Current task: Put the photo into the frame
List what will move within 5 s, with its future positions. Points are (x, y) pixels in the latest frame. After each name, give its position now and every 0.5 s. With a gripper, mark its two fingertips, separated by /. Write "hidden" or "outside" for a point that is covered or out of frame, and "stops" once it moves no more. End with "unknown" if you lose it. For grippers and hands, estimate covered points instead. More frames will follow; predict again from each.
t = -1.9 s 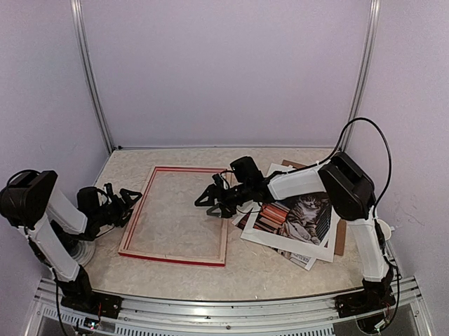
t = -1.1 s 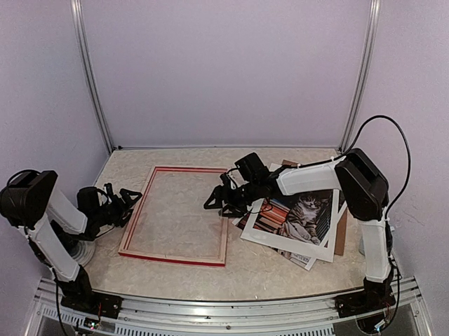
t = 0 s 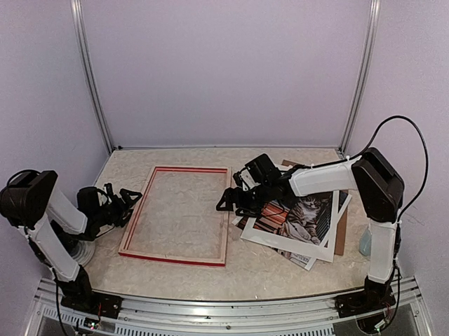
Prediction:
white mat border: (296, 209) (296, 209) (296, 209) (296, 209) (296, 209) (296, 209) (296, 209) (296, 209) (296, 209) (293, 206) (290, 200)
robot's left gripper: (134, 211)/(141, 195) (135, 212)/(141, 196) (135, 211)/(142, 194) (133, 205)/(140, 190) (143, 201)/(153, 190) (178, 182)/(193, 176) (233, 196)/(252, 194) (253, 215)/(273, 215) (253, 227)/(274, 227) stops
robot's right gripper: (218, 208)/(237, 213) (236, 208)/(257, 214) (277, 199)/(297, 208) (305, 206)/(323, 221) (309, 215)/(325, 231) (313, 225)/(332, 241) (319, 235)/(339, 251) (317, 241)/(337, 257) (315, 242)/(334, 257) (314, 233)/(330, 250) (315, 219)/(328, 236)

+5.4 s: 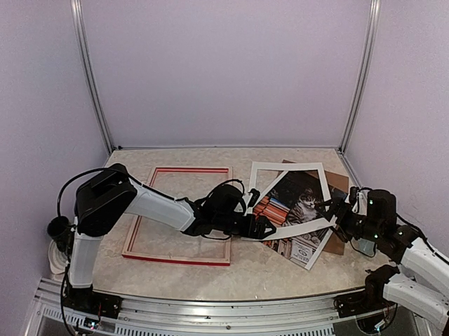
white mat border: (288, 197) (281, 193) (278, 191) (279, 185) (272, 179) (246, 182) (221, 185) (209, 194) (209, 202) (197, 203) (189, 203)
robot's left gripper: (255, 230)/(275, 231) (253, 231)/(273, 233) (253, 232)/(272, 233) (250, 215)/(271, 215) (194, 201)/(216, 196) (126, 205)/(145, 191) (117, 220)/(135, 205) (117, 214)/(133, 199) stops
robot's right gripper: (316, 206)/(328, 223) (314, 198)/(329, 213) (318, 202)/(322, 207) (327, 191)/(327, 191) (329, 163)/(329, 163) (310, 147)/(310, 147) (270, 139)/(270, 139) (257, 206)/(257, 206) (257, 219)/(257, 219) (236, 220)/(237, 222) (223, 222)/(230, 230)

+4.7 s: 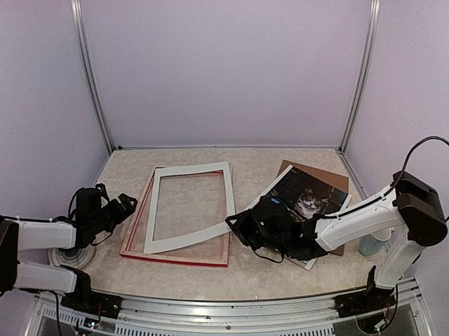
white mat border: (191, 203) (187, 204) (184, 206) (184, 207) (183, 209) stops
robot's left gripper: (120, 215)/(135, 200) (120, 215)/(135, 200) (120, 214)/(136, 199) (120, 214)/(136, 199) (120, 214)/(136, 200) (121, 214)/(136, 199) (122, 211)/(138, 197) (155, 198)/(174, 190) (204, 197)/(228, 198) (240, 205)/(265, 212) (249, 217)/(273, 225)
robot's right gripper: (227, 220)/(231, 225) (210, 218)/(219, 225) (200, 233)/(211, 238) (194, 234)/(209, 239) (196, 237)/(215, 241) (212, 209)/(244, 212) (285, 186)/(313, 196) (292, 206)/(318, 217) (287, 237)/(311, 250) (290, 242)/(312, 258) (298, 247)/(319, 265)

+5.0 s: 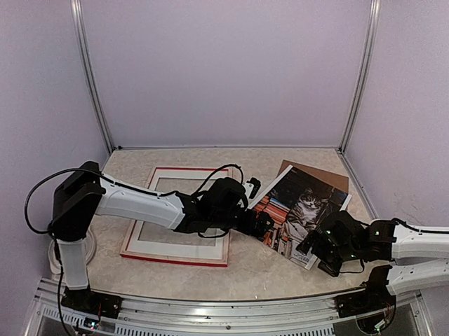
cat photo: (295, 213) (295, 213) (295, 213) (295, 213) (295, 213) (295, 212) (295, 210) (294, 210) (294, 209) (293, 208) (290, 205)
robot's left gripper: (249, 216)/(273, 224) (251, 223)/(275, 230) (249, 229)/(273, 236) (250, 230)/(273, 237) (251, 230)/(274, 237) (252, 231)/(274, 237) (252, 231)/(275, 237) (252, 231)/(275, 238) (251, 231)/(274, 238) (243, 217)/(266, 230) (255, 219)/(275, 247)
robot's right gripper: (298, 247)/(319, 265) (302, 247)/(322, 266) (304, 243)/(324, 262) (305, 241)/(323, 260) (306, 236)/(321, 256) (304, 233)/(317, 253) (311, 230)/(317, 248) (309, 238)/(316, 250) (312, 240)/(313, 241) (311, 235)/(311, 235) (308, 211)/(308, 211)

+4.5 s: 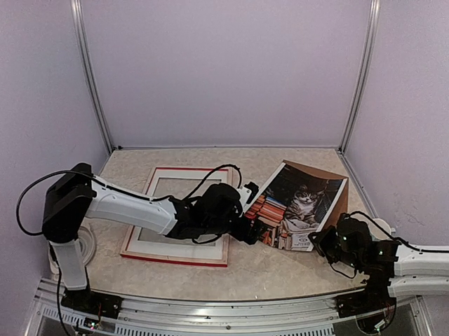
cat photo: (293, 208) (289, 204) (286, 201) (286, 200) (286, 200) (287, 200) (284, 192) (279, 183) (250, 172) (217, 176) (201, 196)
robot's left gripper: (243, 216)/(267, 229) (255, 219)/(275, 247) (259, 224)/(277, 252) (271, 221)/(288, 246) (278, 224)/(286, 236) (281, 226)/(285, 232) (279, 215)/(280, 216) (281, 201)/(281, 201) (248, 158)/(248, 158) (201, 174)/(201, 174) (171, 205)/(171, 205)
robot's right gripper: (311, 235)/(311, 235) (308, 211)/(308, 211) (300, 210)/(300, 210) (297, 209)/(297, 209) (300, 208)/(300, 208) (302, 208)/(303, 210) (302, 201)/(309, 212) (316, 178)/(327, 199) (313, 179)/(328, 199) (304, 185)/(320, 204) (288, 193)/(307, 210)

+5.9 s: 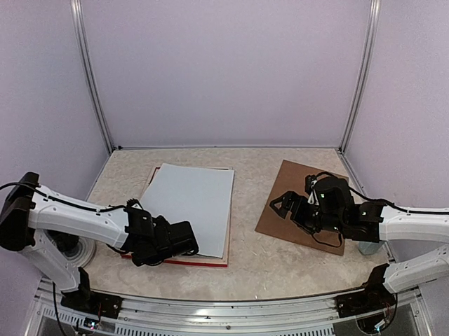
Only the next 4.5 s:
robot's left gripper: (156, 228)/(156, 227) (154, 234)/(155, 233) (152, 236)/(154, 235) (149, 238)/(161, 231) (144, 242)/(167, 226) (140, 242)/(166, 223) (124, 218)/(146, 200) (127, 202)/(148, 188) (132, 207)/(150, 197) (140, 211)/(153, 203)

